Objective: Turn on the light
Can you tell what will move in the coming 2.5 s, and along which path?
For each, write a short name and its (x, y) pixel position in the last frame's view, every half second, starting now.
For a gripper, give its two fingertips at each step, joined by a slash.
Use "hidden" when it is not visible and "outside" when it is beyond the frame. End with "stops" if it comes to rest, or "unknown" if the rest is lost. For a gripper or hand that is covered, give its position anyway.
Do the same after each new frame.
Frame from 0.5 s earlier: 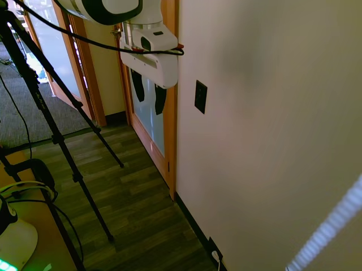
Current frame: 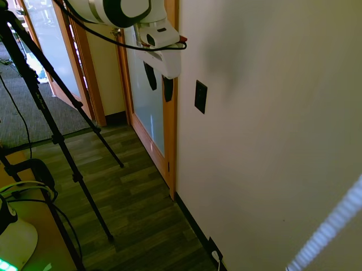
robot gripper: (154, 90)/(168, 101) (175, 99)/(186, 109) (191, 100)/(202, 108) (194, 98)/(203, 106) (194, 99)/(203, 107) (195, 102)/(203, 110)

